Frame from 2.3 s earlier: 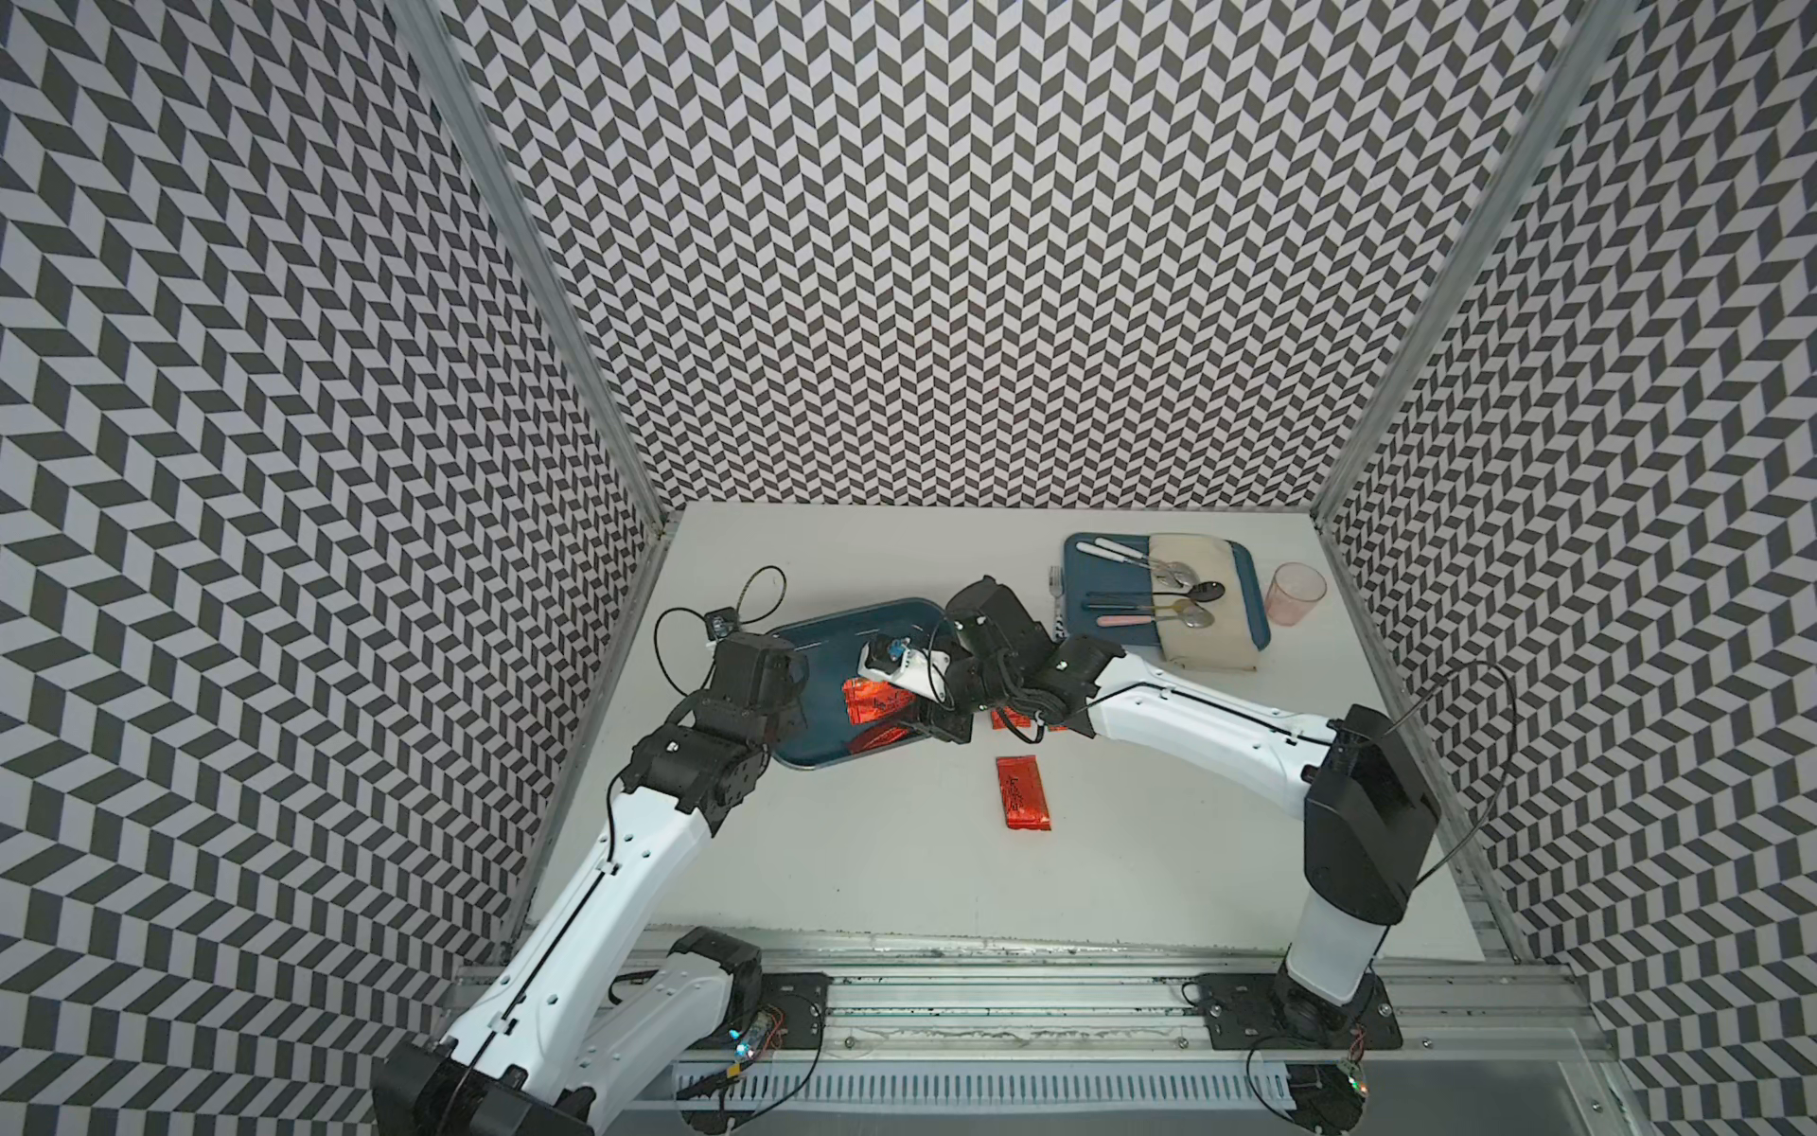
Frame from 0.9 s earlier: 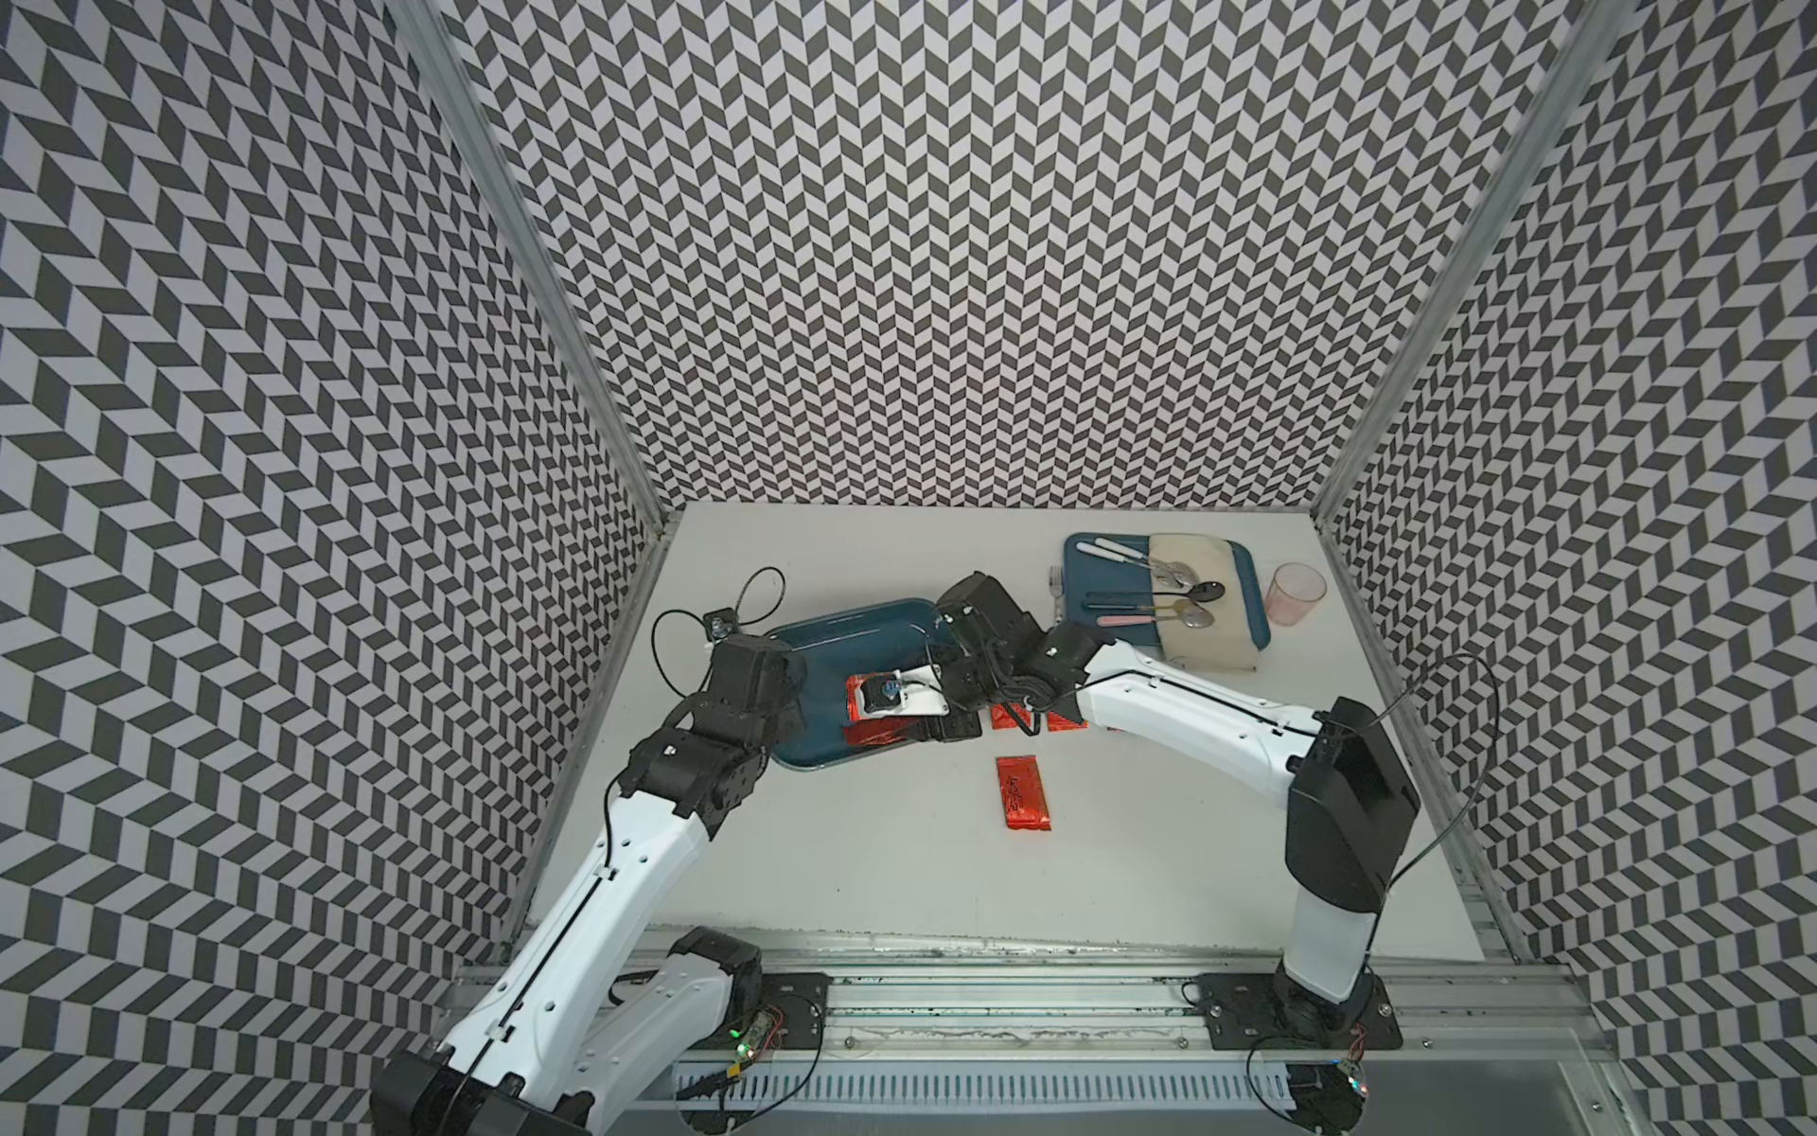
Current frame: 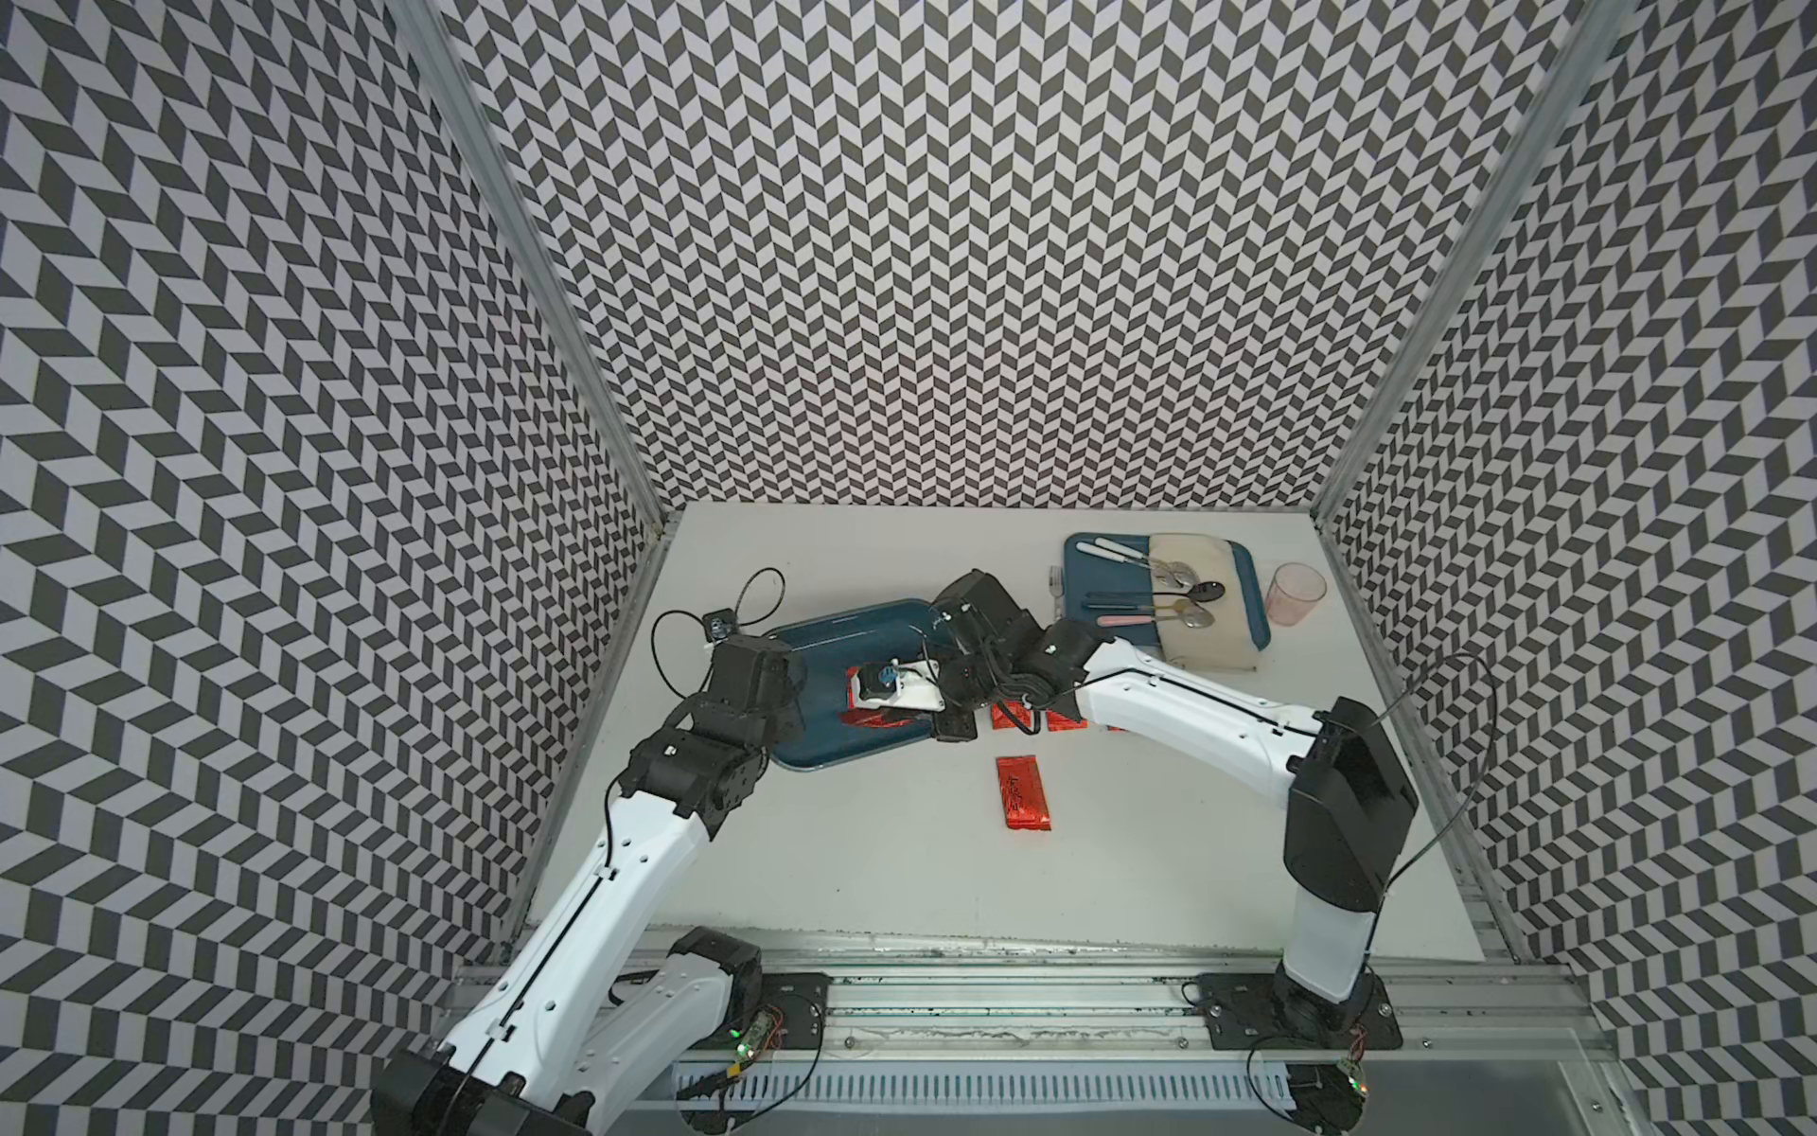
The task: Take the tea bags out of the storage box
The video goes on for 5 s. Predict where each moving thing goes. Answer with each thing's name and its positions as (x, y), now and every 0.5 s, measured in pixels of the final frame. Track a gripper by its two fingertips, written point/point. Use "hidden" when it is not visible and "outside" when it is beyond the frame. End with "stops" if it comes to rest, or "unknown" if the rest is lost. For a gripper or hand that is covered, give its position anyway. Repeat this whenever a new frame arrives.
red tea bag: (886, 693) (982, 599) (1062, 772) (1075, 780) (1088, 788) (1079, 793) stops
robot's right gripper: (886, 716)/(886, 714) (992, 605)/(993, 603) (1069, 764)/(1070, 764) (1093, 783)/(1094, 783) (1101, 785)/(1102, 786) (1100, 787)/(1100, 788) (1101, 785)/(1107, 792) (1078, 752)/(1109, 762) (1048, 763)/(1096, 764) stops

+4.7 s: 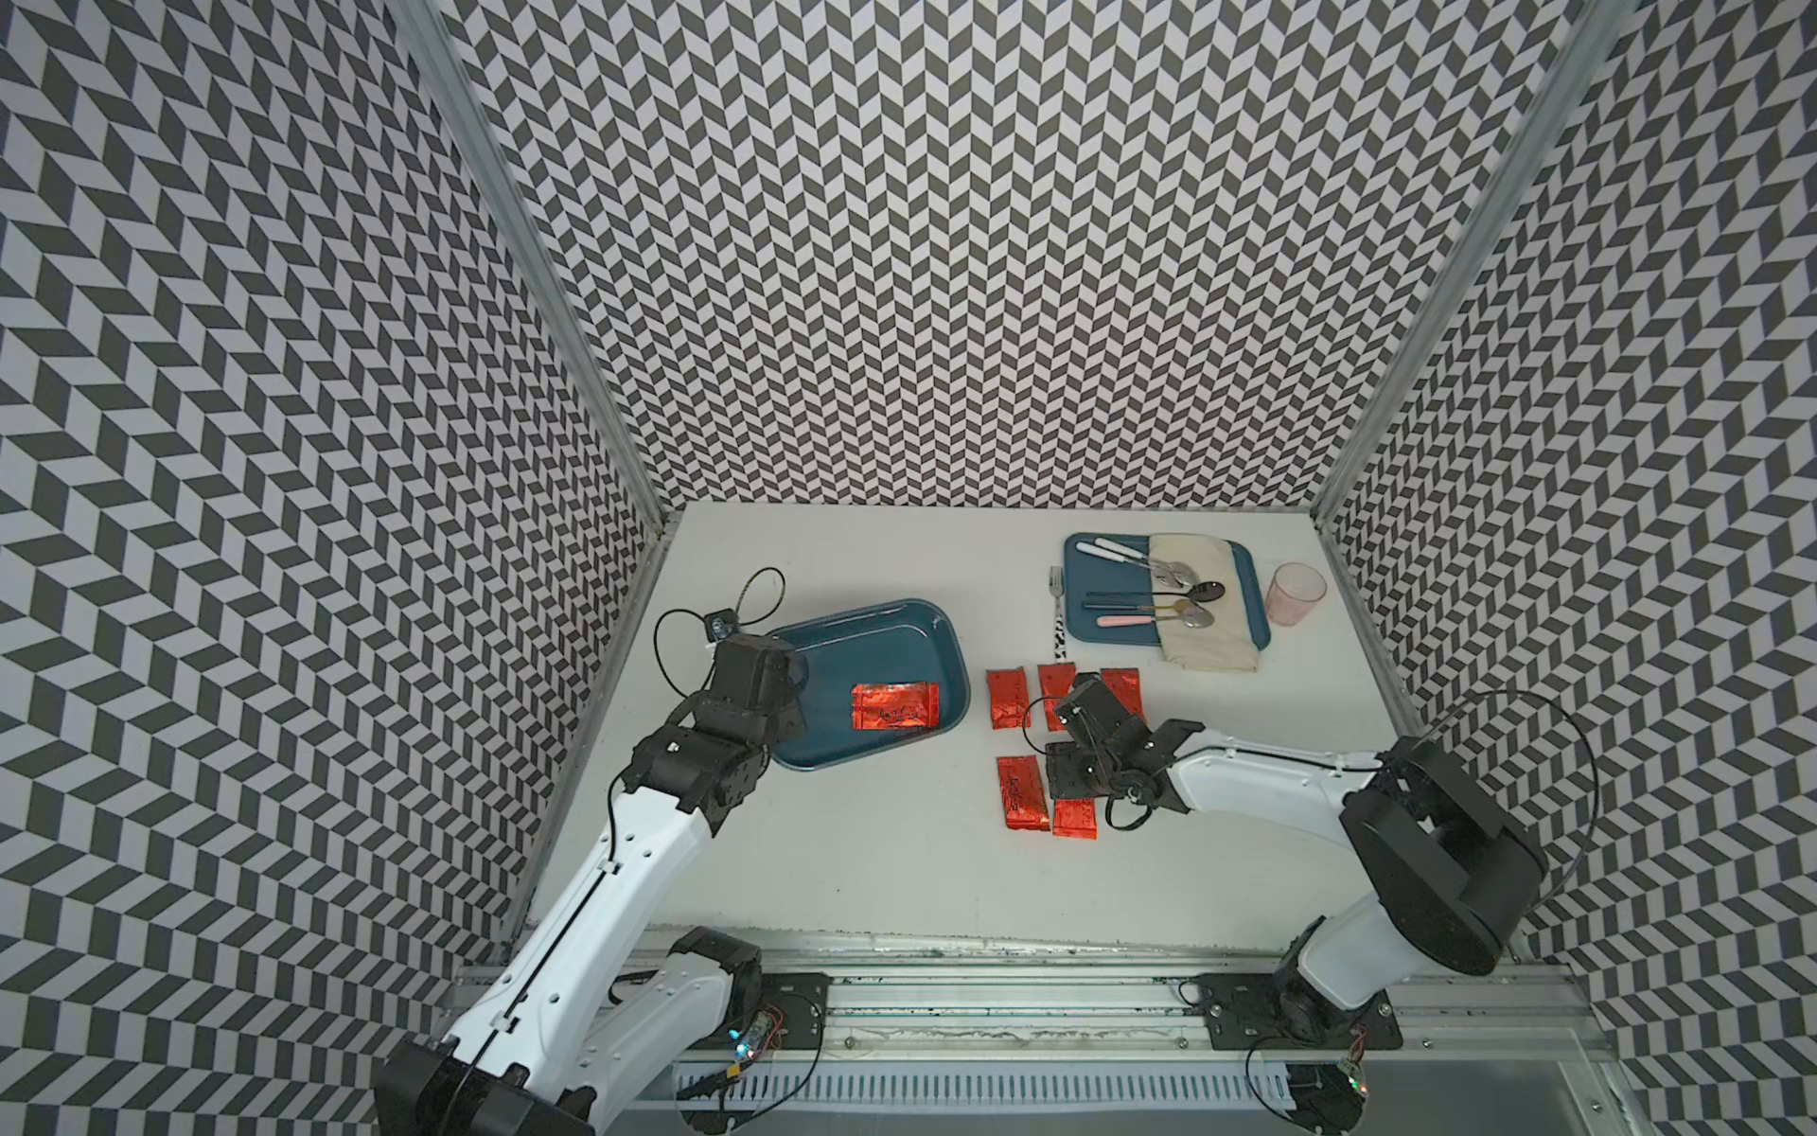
robot's right gripper: (1049, 770)/(1097, 767) (1053, 777)/(1100, 772) (1051, 774)/(1090, 768) (1047, 767)/(1088, 759) (1048, 766)/(1091, 757) (1053, 771)/(1096, 761) (1051, 761)/(1098, 749) (989, 691)/(1020, 669) (885, 677)/(894, 640) (893, 709)/(900, 672) (899, 706)/(904, 680)

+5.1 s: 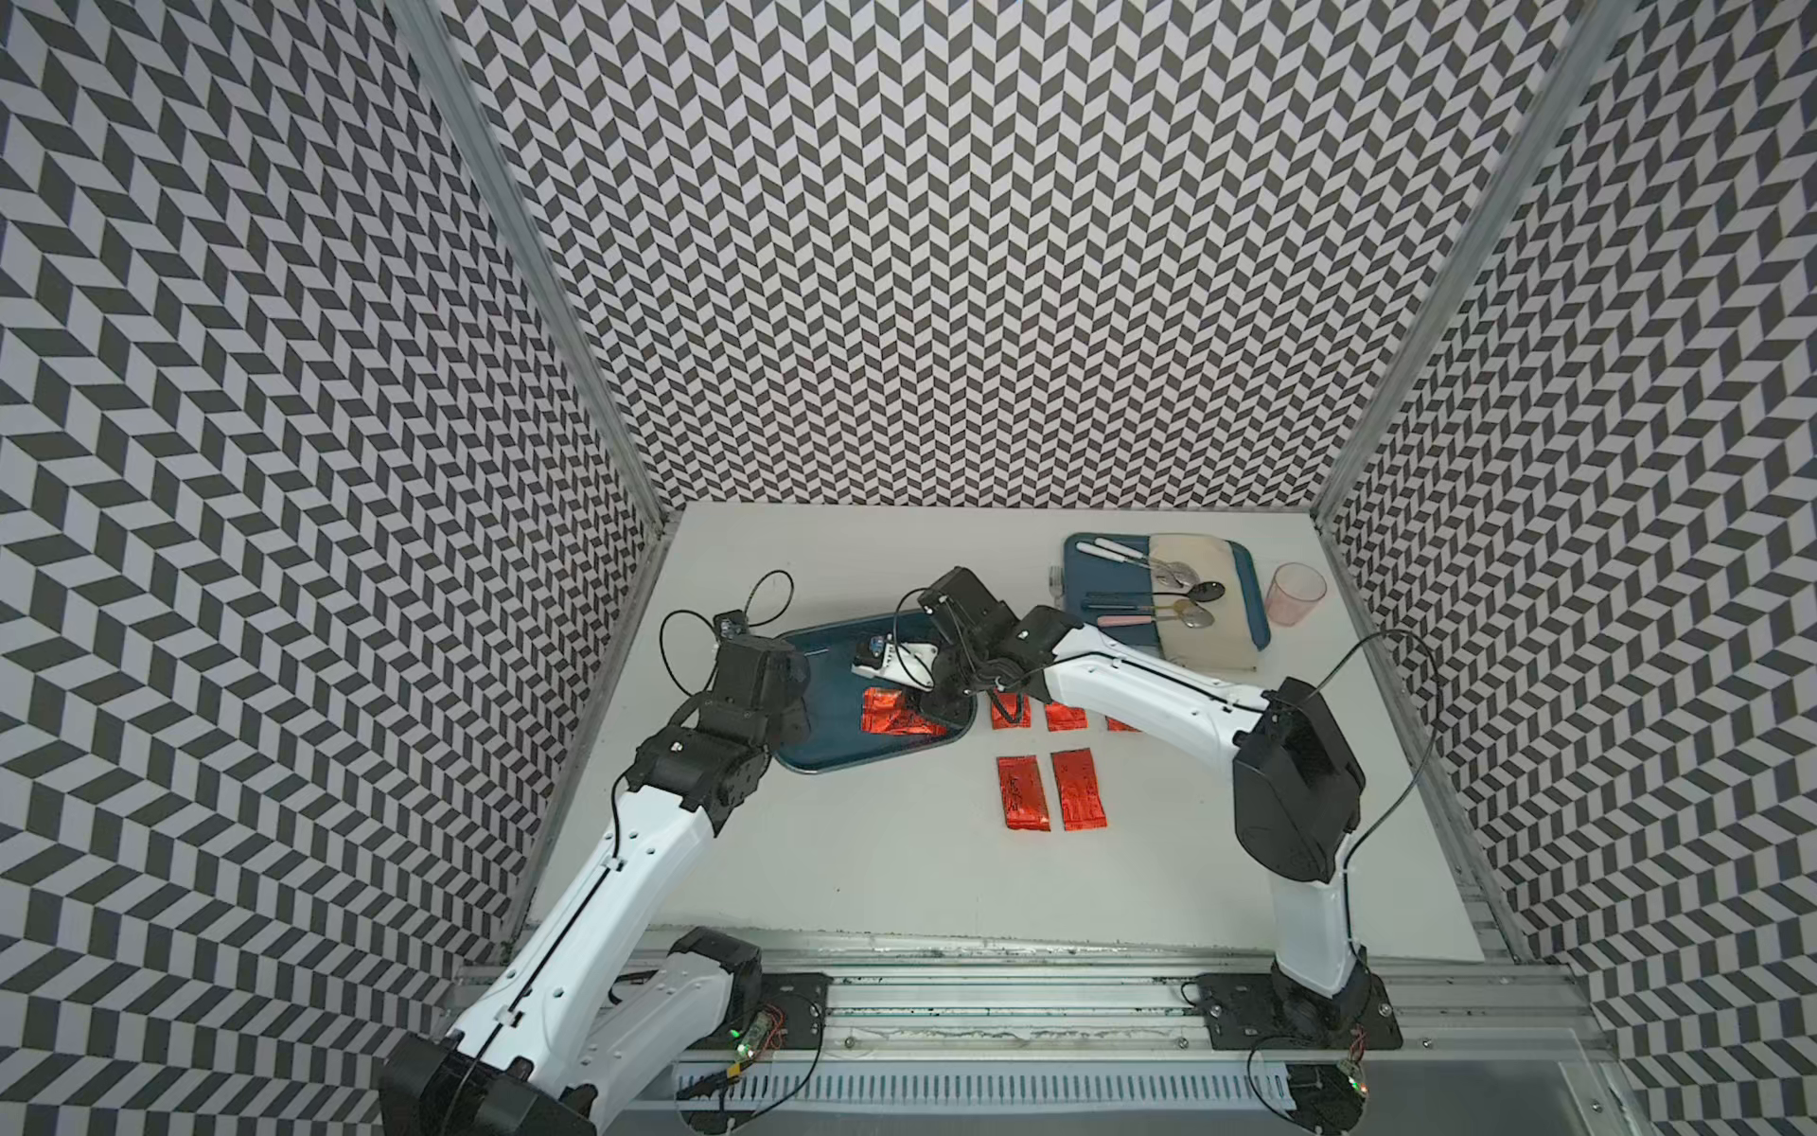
red tea bag: (906, 713) (906, 710) (960, 582) (1079, 682) (1131, 738) (1138, 767) (1144, 790) stops
robot's left gripper: (769, 698)/(774, 697) (769, 698)/(774, 697) (769, 698)/(774, 696) (769, 697)/(774, 696) (769, 697)/(774, 696) (769, 697)/(774, 696) (769, 697)/(774, 696) (769, 697)/(774, 696) (780, 707)/(784, 705) (776, 733)/(781, 731) (784, 779)/(788, 776)
robot's right gripper: (900, 703)/(903, 686) (902, 693)/(902, 691) (971, 567)/(972, 566) (1137, 689)/(1138, 689) (1152, 747)/(1153, 747) (1153, 779)/(1154, 779) (1157, 784)/(1158, 784) (1152, 782)/(1164, 786) (1165, 705)/(1192, 712) stops

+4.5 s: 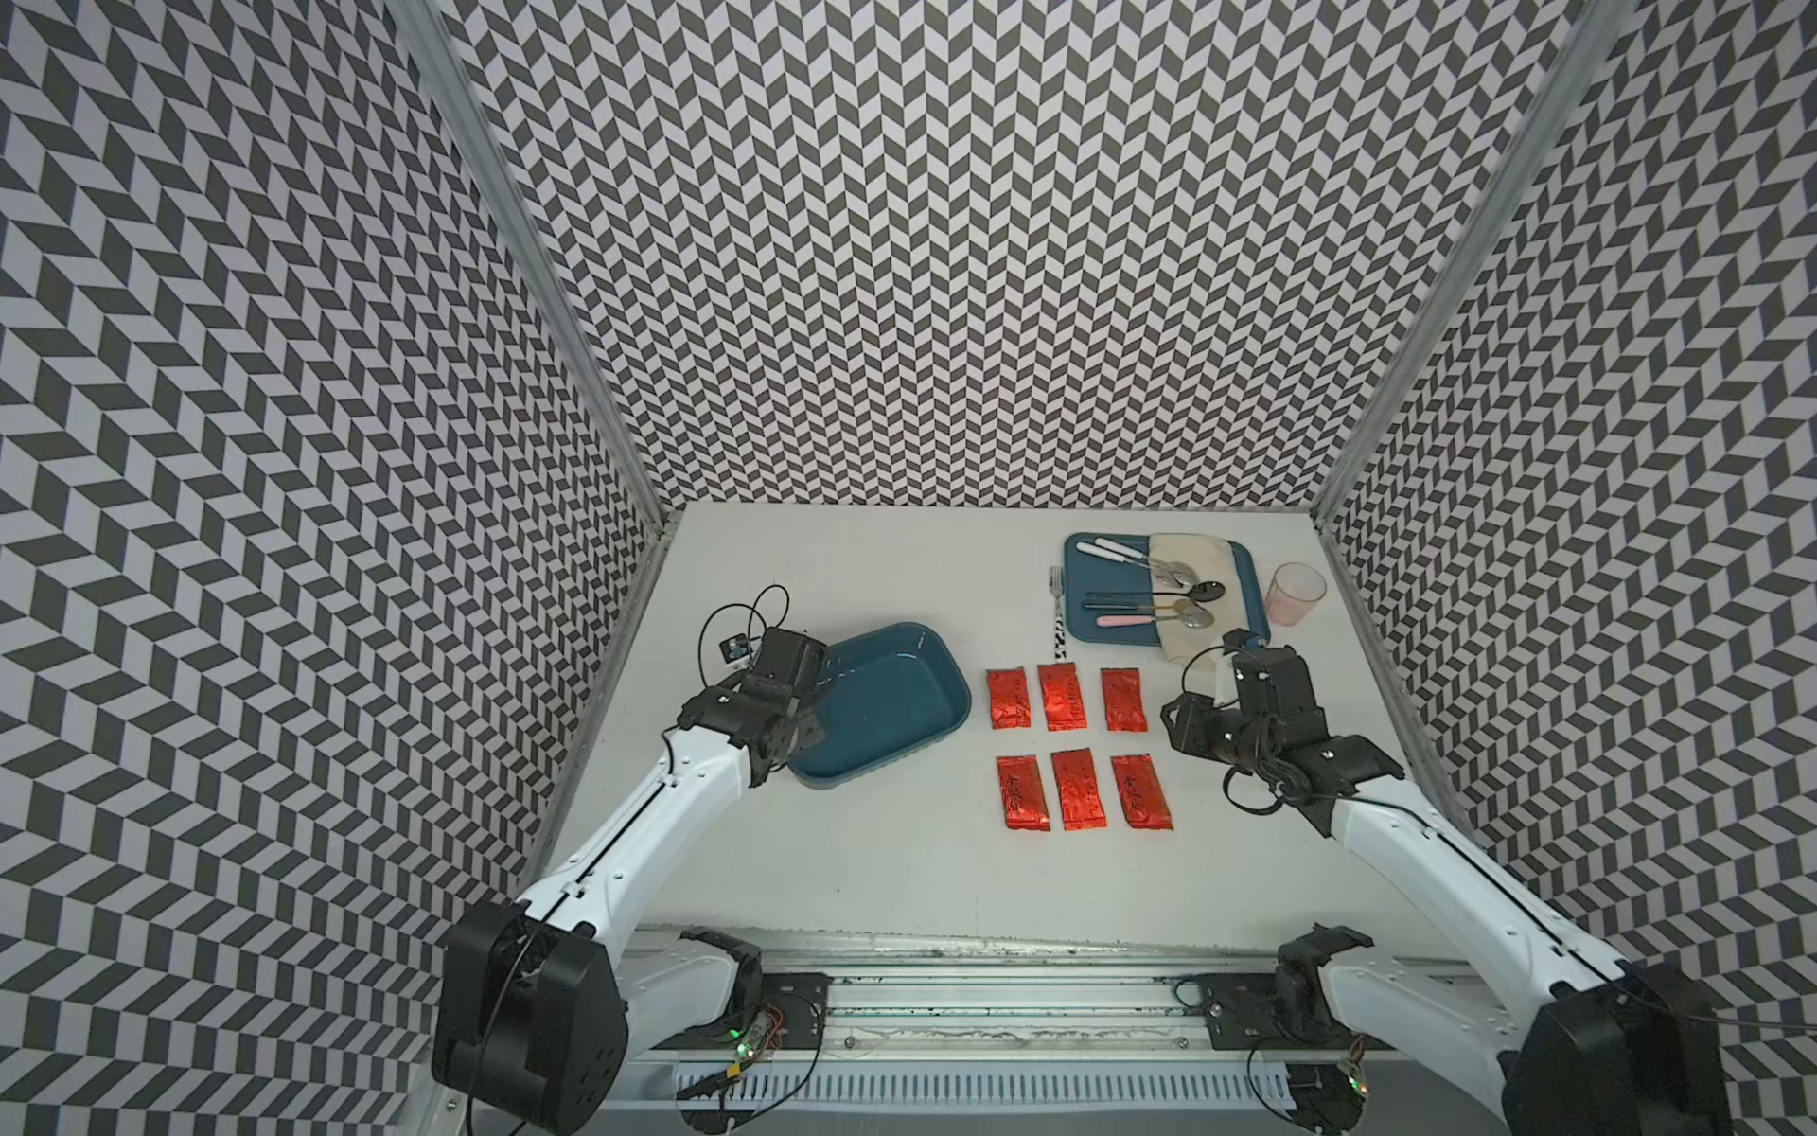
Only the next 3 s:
teal storage box: (872, 704) (873, 725) (874, 741) stops
robot's left gripper: (776, 733)/(781, 731) (784, 779)/(788, 776) (739, 751)/(806, 707) (722, 675)/(796, 648) (711, 688)/(786, 671) (714, 652)/(787, 642) (720, 653)/(792, 644)
robot's right gripper: (1163, 712)/(1190, 719) (1155, 716)/(1182, 722) (1153, 690)/(1212, 709) (1210, 647)/(1286, 670) (1233, 663)/(1307, 685) (1205, 636)/(1277, 641) (1197, 640)/(1270, 642)

